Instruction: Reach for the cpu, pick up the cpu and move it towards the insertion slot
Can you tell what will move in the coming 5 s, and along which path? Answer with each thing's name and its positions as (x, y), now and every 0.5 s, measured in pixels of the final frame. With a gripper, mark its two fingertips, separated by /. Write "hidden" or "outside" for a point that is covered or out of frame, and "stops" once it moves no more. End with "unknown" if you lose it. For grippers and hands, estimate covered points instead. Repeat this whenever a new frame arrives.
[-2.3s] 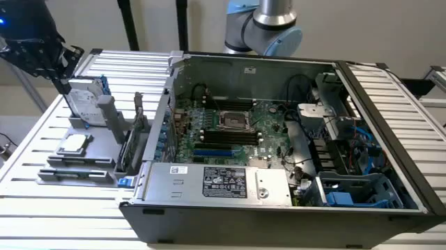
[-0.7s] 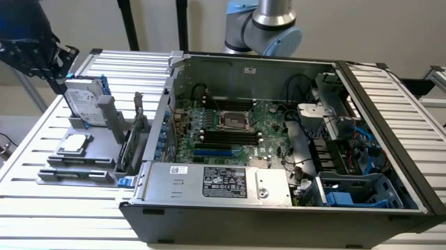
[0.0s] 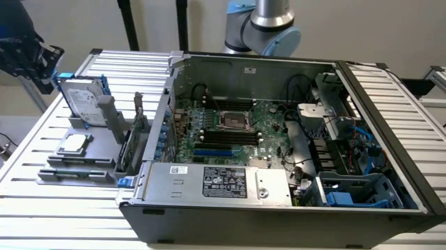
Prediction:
gripper: (49, 92)/(49, 92) (46, 92)/(46, 92) (50, 92)/(42, 92) (55, 92)/(37, 92) (59, 93)/(32, 92) (63, 96)/(32, 95) (65, 99)/(34, 98) (66, 103)/(36, 102) (67, 106)/(37, 106) (68, 110)/(38, 109) (68, 113)/(39, 113)

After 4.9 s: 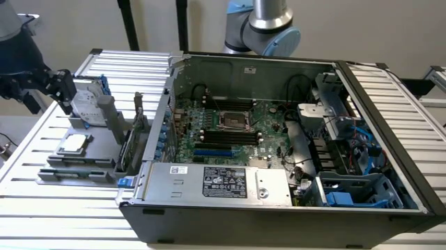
gripper: (68, 113)/(39, 112) (69, 116)/(41, 115) (71, 119)/(42, 119) (72, 123)/(44, 122) (73, 126)/(45, 126) (75, 129)/(47, 129) (76, 132)/(49, 131) (78, 134)/(51, 134) (80, 137)/(54, 136) (82, 139)/(56, 139) (83, 140)/(57, 139)

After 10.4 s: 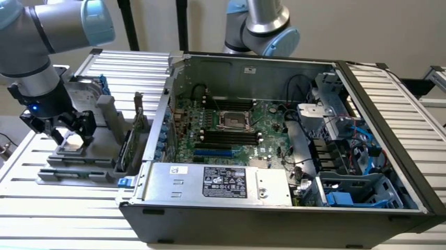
silver square CPU: (73, 143) (73, 143) (73, 143) (73, 143) (73, 143) (71, 140) (68, 135) (65, 131) (63, 126) (64, 118) (65, 111)
gripper: (87, 144)/(62, 143) (87, 144)/(62, 143) (86, 144)/(63, 143) (86, 144)/(64, 144) (84, 144)/(66, 144) (84, 144)/(65, 143) (81, 140)/(63, 139) (78, 134)/(58, 133) (74, 127)/(54, 127) (71, 121)/(50, 120) (72, 114)/(50, 113)

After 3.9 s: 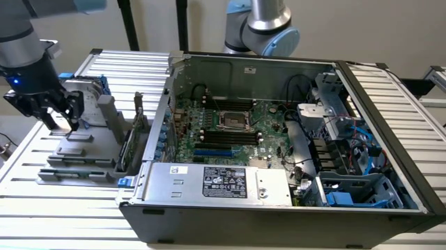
silver square CPU: (63, 127) (64, 120) (64, 112) (65, 105) (69, 97) (76, 90) (86, 85) (96, 81) (107, 79) (118, 76) (129, 74)
gripper: (75, 129)/(55, 128) (71, 122)/(50, 121) (71, 115)/(50, 114) (77, 108)/(54, 107) (83, 100)/(60, 99) (91, 92)/(67, 91) (99, 87)/(75, 86) (109, 82)/(84, 80) (120, 77)/(95, 75) (131, 75)/(106, 74) (144, 75)/(119, 73)

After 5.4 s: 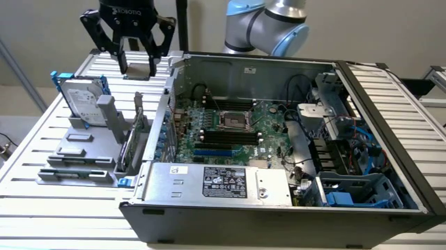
silver square CPU: (138, 72) (152, 71) (166, 71) (179, 70) (191, 70) (204, 72) (214, 73) (222, 75) (226, 75) (229, 75) (232, 75)
gripper: (154, 74)/(129, 72) (166, 74)/(141, 72) (179, 74)/(154, 72) (191, 74)/(167, 72) (204, 74)/(179, 72) (216, 75)/(192, 73) (227, 77)/(204, 75) (234, 78)/(211, 76) (237, 78)/(215, 76) (239, 77)/(218, 76) (242, 77)/(221, 76)

